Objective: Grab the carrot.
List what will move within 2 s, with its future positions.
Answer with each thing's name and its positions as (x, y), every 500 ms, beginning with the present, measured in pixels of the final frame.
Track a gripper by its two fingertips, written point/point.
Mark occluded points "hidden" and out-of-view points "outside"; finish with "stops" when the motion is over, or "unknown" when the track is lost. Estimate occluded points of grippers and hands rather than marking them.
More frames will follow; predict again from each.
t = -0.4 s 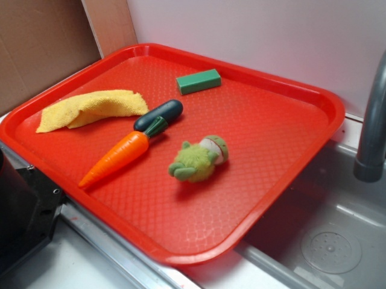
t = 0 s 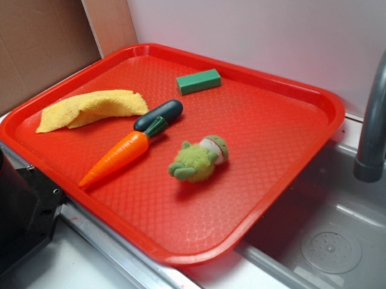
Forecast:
robot's right gripper: outside (47, 48)/(83, 52) (109, 116)/(144, 125) (130, 157)/(162, 169) (138, 157)/(164, 166)

